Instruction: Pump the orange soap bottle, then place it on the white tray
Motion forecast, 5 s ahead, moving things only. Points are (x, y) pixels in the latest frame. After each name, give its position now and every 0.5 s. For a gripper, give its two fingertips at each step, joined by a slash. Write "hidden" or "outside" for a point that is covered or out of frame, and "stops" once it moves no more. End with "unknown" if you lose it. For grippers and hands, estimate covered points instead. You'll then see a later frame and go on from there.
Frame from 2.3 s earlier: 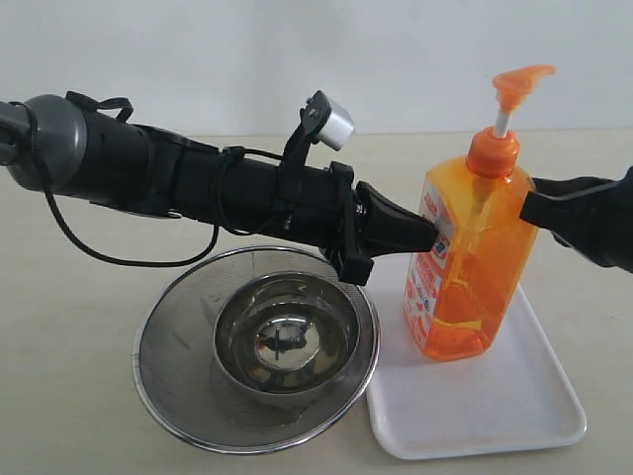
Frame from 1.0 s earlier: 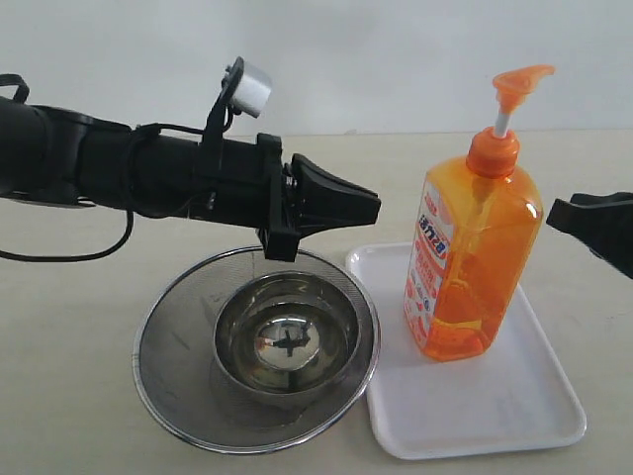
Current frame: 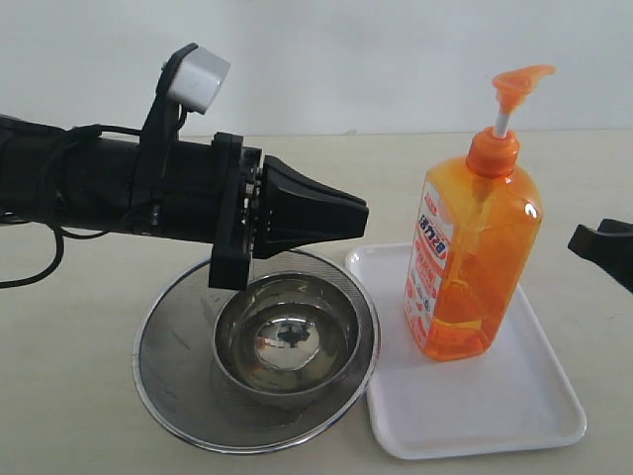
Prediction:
robot's left gripper: (365, 214)/(366, 217) (365, 214)/(366, 217) (365, 214)/(366, 217) (341, 178)/(343, 181) (108, 122)/(112, 127) outside outside outside outside outside outside

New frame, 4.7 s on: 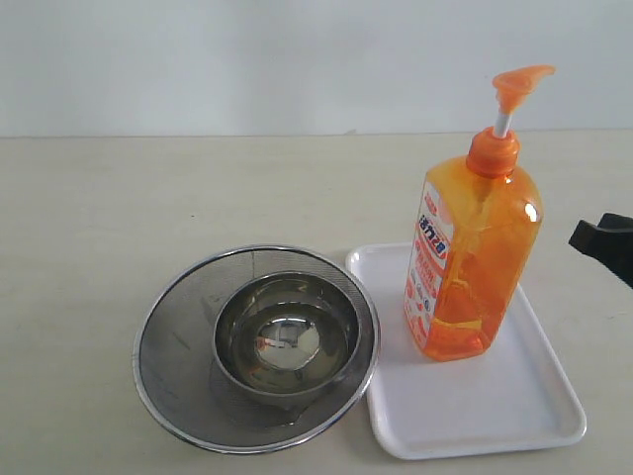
robot's right gripper: (609, 225)/(609, 225) (609, 225)/(609, 225) (609, 226)/(609, 226) (608, 227)/(608, 227) (608, 227)/(608, 227) (608, 227)/(608, 227) (609, 226)/(609, 226) (617, 235)/(617, 235) outside outside outside

